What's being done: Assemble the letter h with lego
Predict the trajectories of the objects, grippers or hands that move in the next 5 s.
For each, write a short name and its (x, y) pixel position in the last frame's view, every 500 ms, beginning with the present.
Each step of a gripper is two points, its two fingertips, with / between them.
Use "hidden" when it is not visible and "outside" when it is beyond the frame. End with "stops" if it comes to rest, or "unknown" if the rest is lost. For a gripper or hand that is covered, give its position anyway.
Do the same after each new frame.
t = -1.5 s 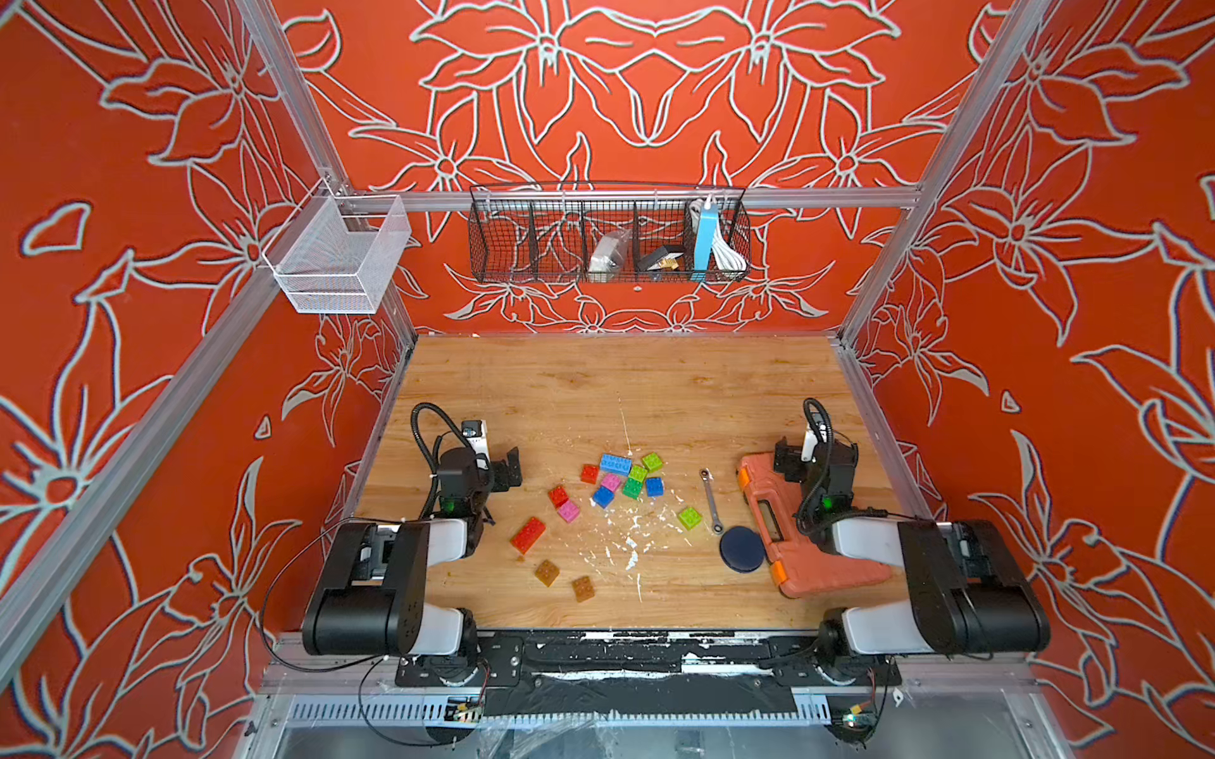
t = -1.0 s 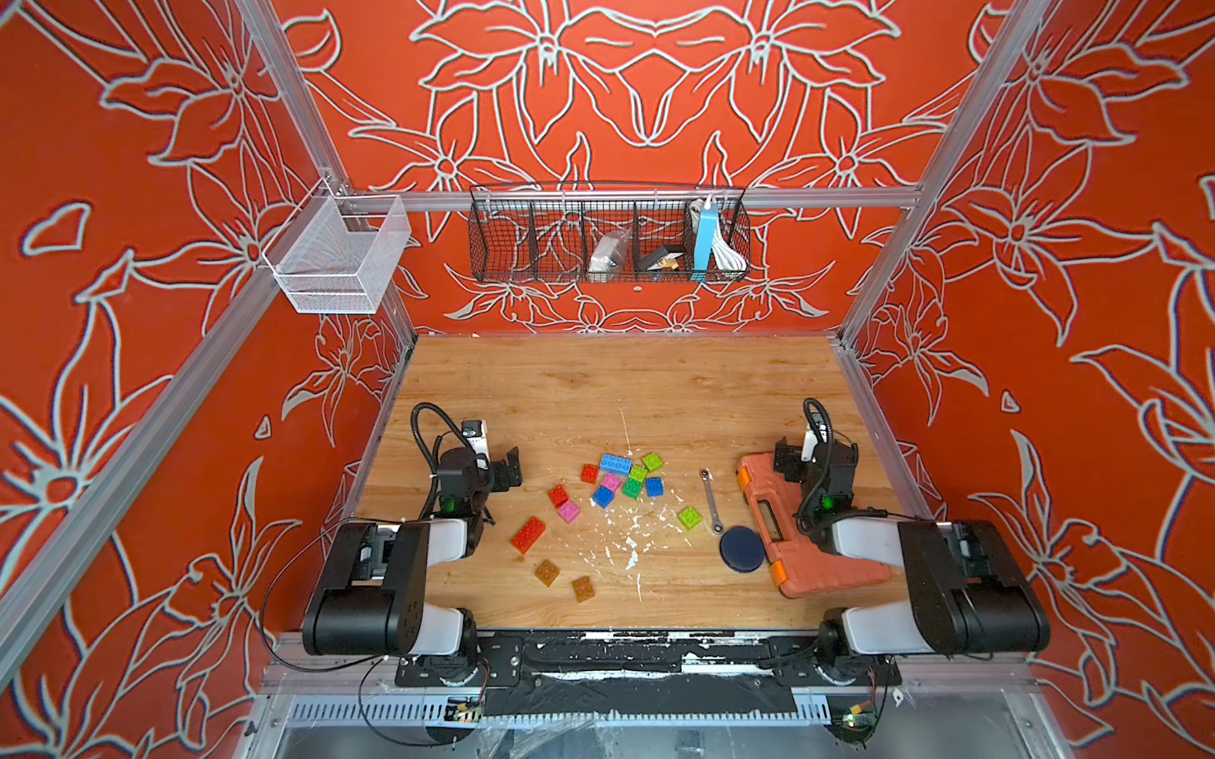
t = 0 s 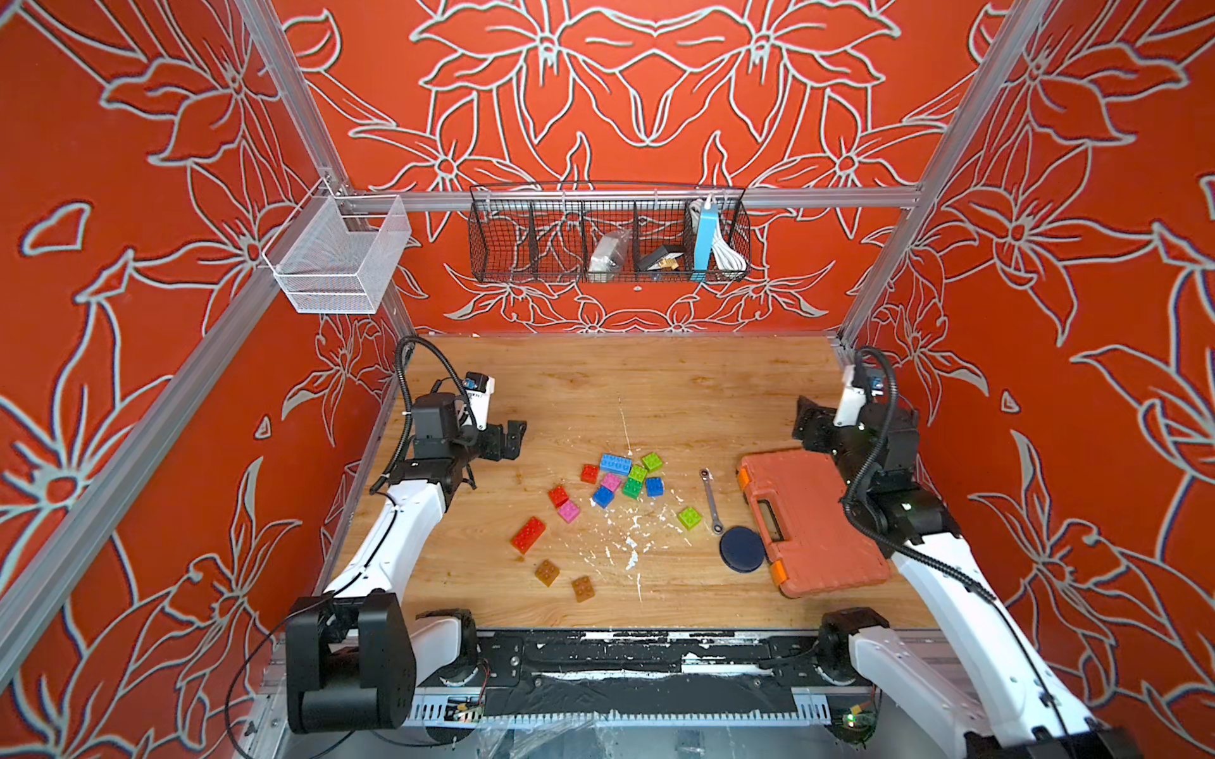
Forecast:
lime square lego brick: (689, 516) hidden hidden hidden hidden hidden hidden hidden hidden hidden (653, 459)
left gripper: (520, 454)/(526, 425) (514, 465)/(520, 437) (507, 476)/(513, 449) stops
right gripper: (794, 435)/(799, 400) (746, 473)/(759, 446) (699, 512)/(719, 492) (680, 526)/(702, 509) (681, 522)/(699, 510) (683, 522)/(699, 510) (677, 507)/(692, 496) (647, 453)/(662, 443) stops

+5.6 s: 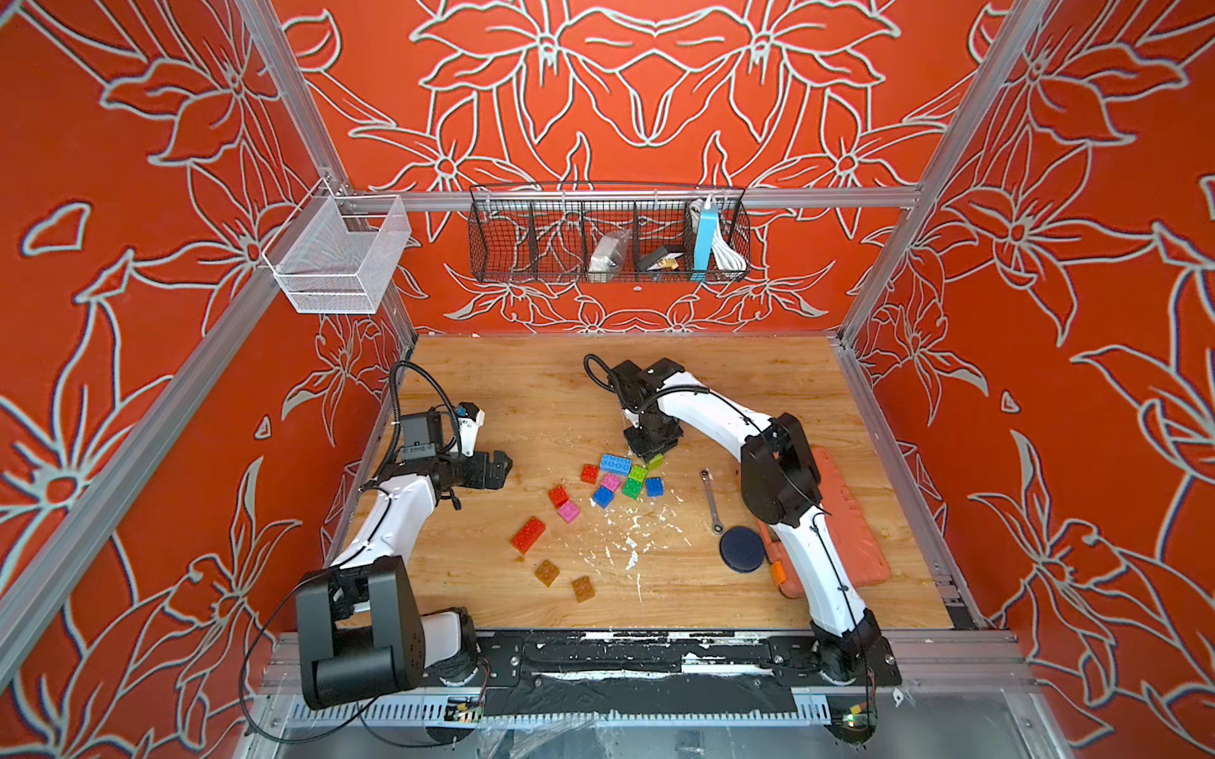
lime square lego brick: (651, 461) (651, 461) (651, 461) (653, 459) (665, 459) (677, 457) (676, 455) (676, 455) (676, 455) hidden hidden
right gripper: (645, 461)/(661, 452) (644, 459)/(661, 450) (644, 459)/(661, 450) (645, 459)/(661, 450) (656, 457)/(673, 448) (667, 457)/(685, 448) (660, 451)/(683, 442) (619, 485)/(642, 488) (621, 492)/(643, 494) stops

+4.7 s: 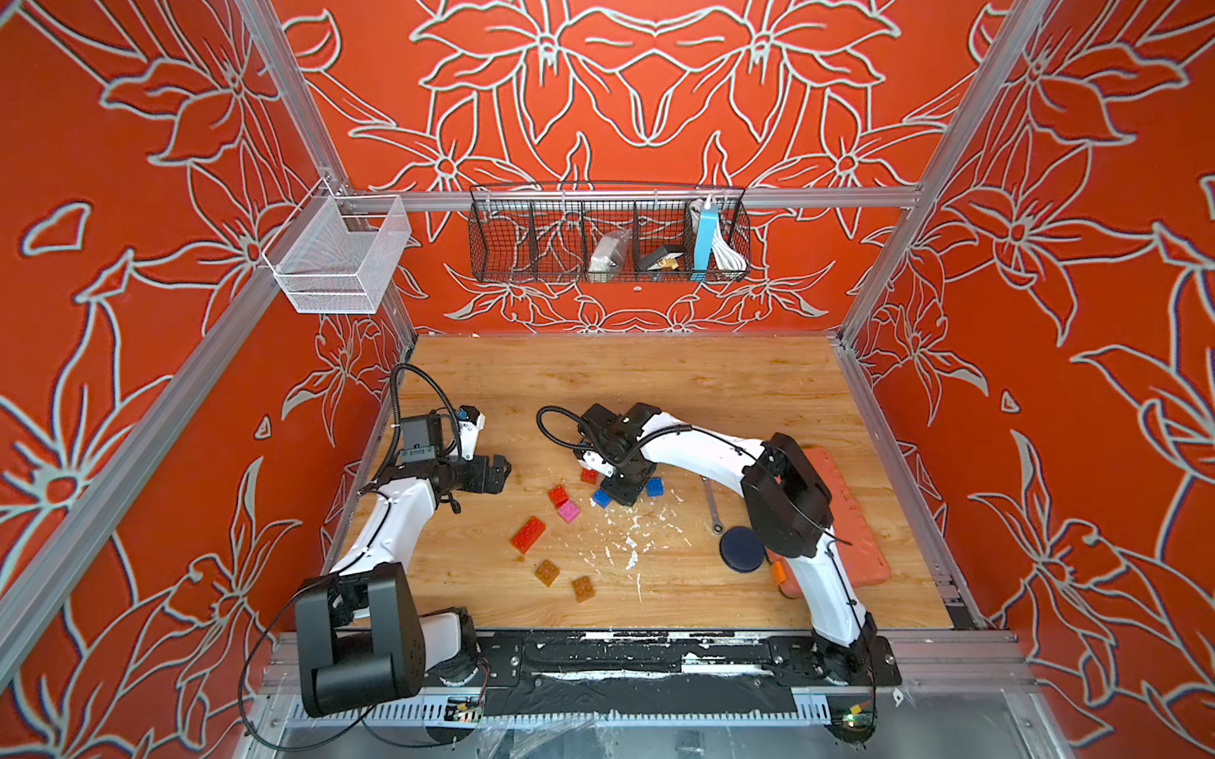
right gripper: (619, 499)/(638, 499) (619, 501)/(636, 500) (621, 493)/(636, 491) (628, 474)/(643, 472) (631, 470)/(647, 467) (630, 474)/(645, 471) (630, 475)/(645, 471) (629, 476)/(645, 471) (628, 479)/(645, 473) (640, 480)/(656, 473) (652, 490)/(668, 483)

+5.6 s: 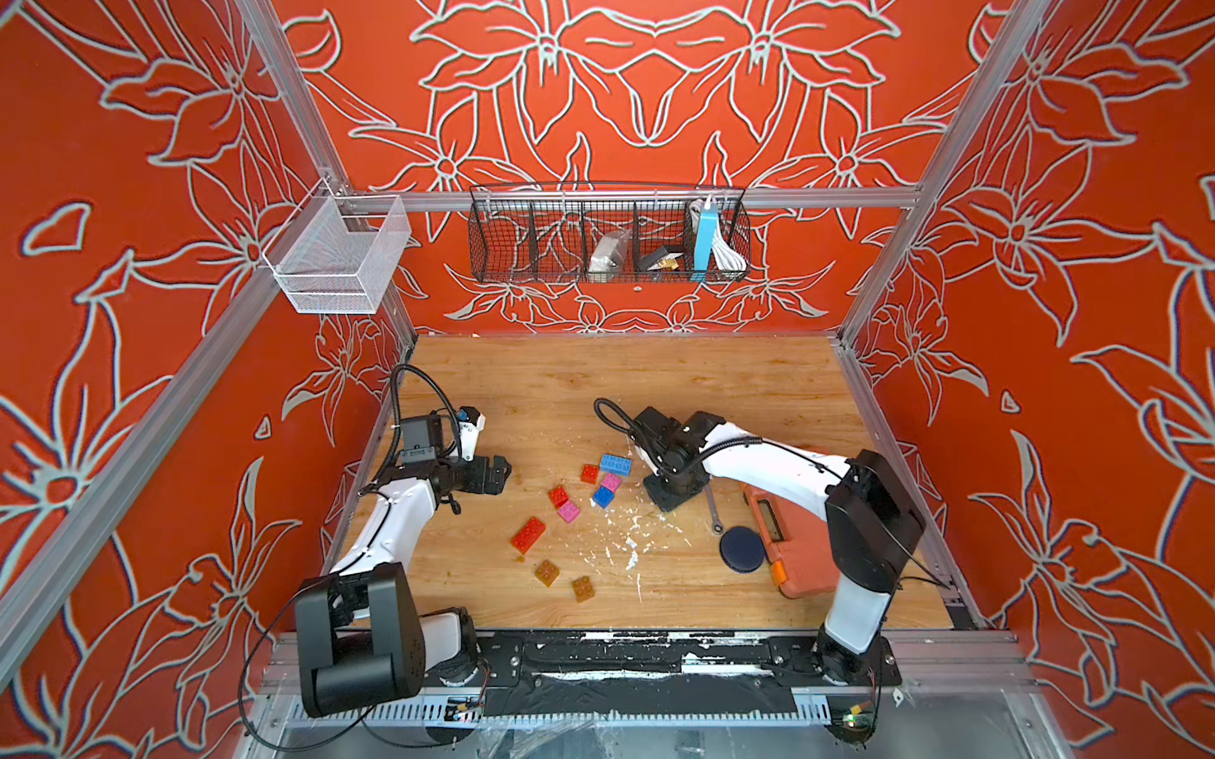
right gripper: (663, 509)/(678, 503) (635, 481)/(652, 481) (619, 466)/(636, 470) (619, 467)/(636, 471) (618, 464)/(635, 468) (617, 460)/(634, 464) (619, 457)/(636, 461) (619, 458)/(636, 461) (620, 459)/(637, 463) (620, 459)/(637, 463) (632, 463)/(649, 467)

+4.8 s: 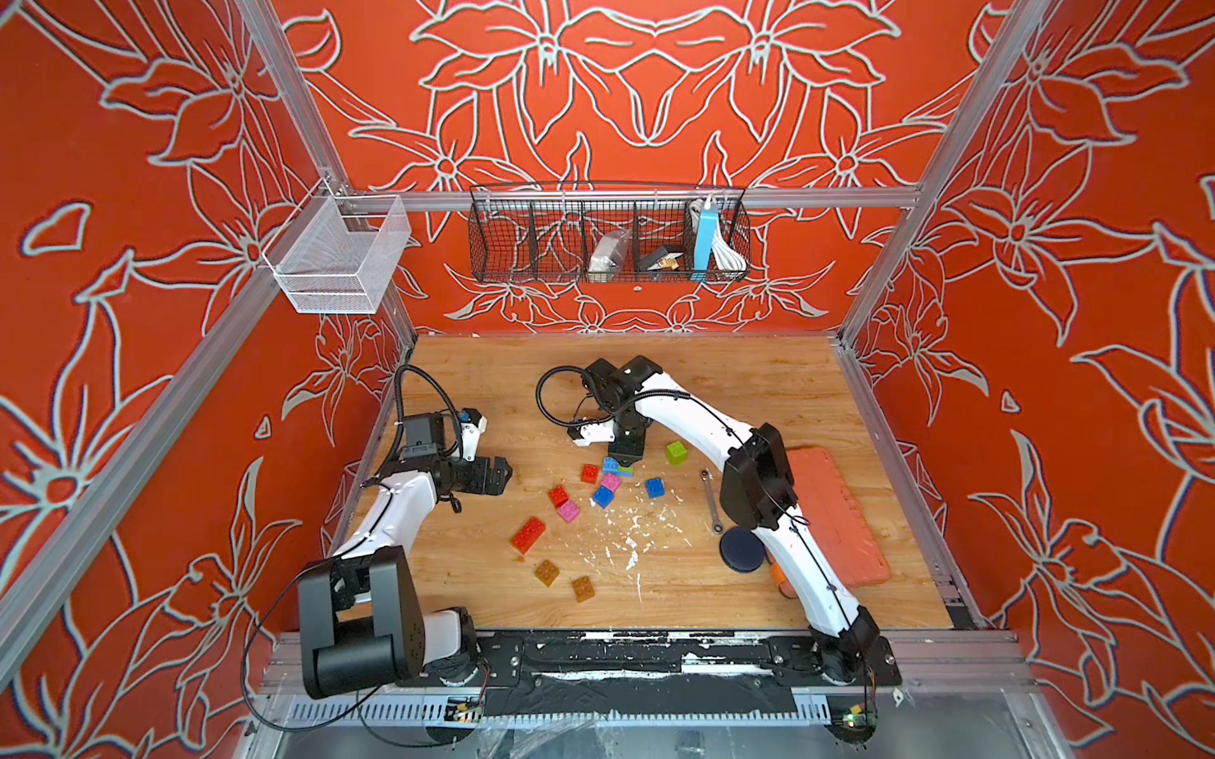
dark green square lego brick: (625, 461) hidden hidden hidden (674, 518) stops
lime square lego brick: (625, 465) hidden hidden hidden (674, 522) stops
long light blue lego brick: (619, 467) (651, 472) (668, 518) stops
right gripper: (619, 459)/(636, 463) (652, 469)/(669, 474) (666, 518)/(682, 525) (663, 524)/(680, 532) (654, 510)/(675, 511) (645, 492)/(669, 483) (643, 490)/(666, 481) (645, 493)/(663, 483) (609, 490)/(625, 482) (597, 496)/(613, 488) (594, 500)/(611, 491)

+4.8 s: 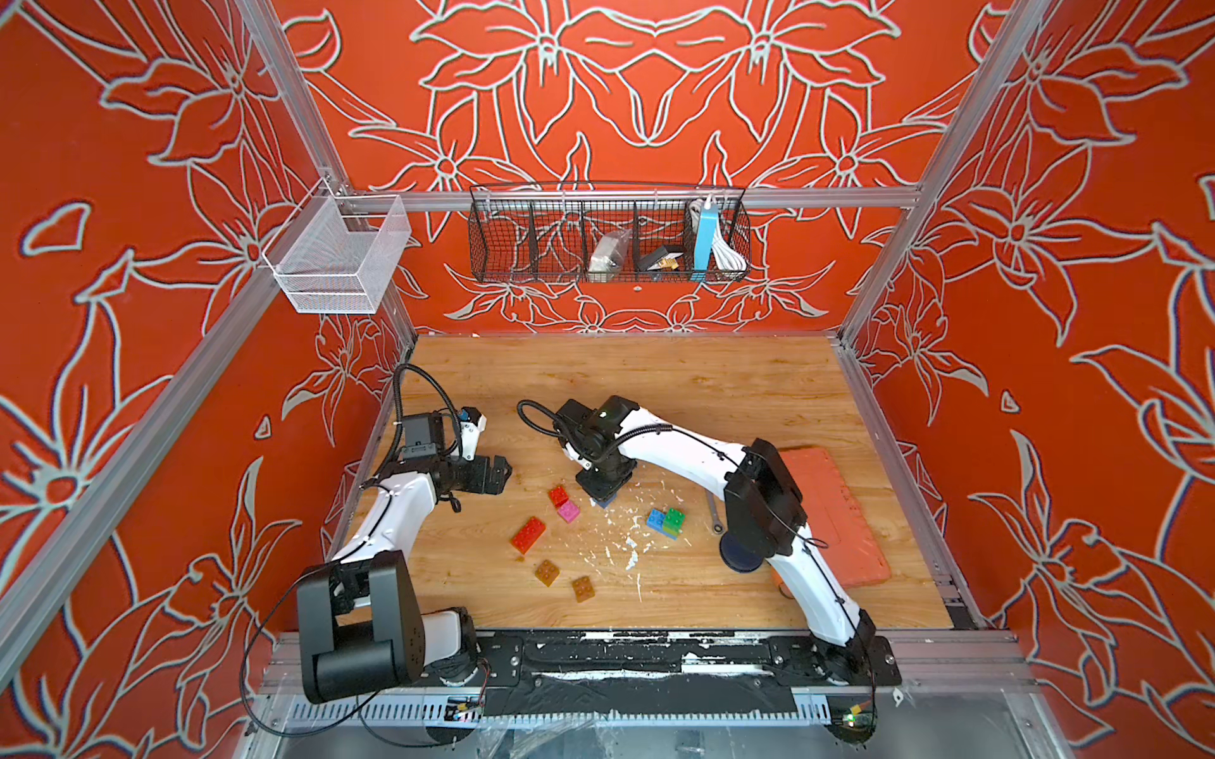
blue square lego brick: hidden hidden (604, 497) (610, 502) (616, 508) (631, 496) (645, 478) hidden hidden hidden hidden
blue square lego brick: (602, 497) (602, 497) (604, 499) (610, 505) (616, 511) (631, 500) (645, 482) hidden hidden hidden hidden
right gripper: (594, 501)/(611, 491) (594, 500)/(611, 490) (596, 501)/(613, 491) (602, 505)/(619, 496) (608, 510)/(626, 501) (623, 498)/(640, 488) (640, 487)/(657, 480) (647, 509)/(664, 507) (655, 530)/(672, 535) stops

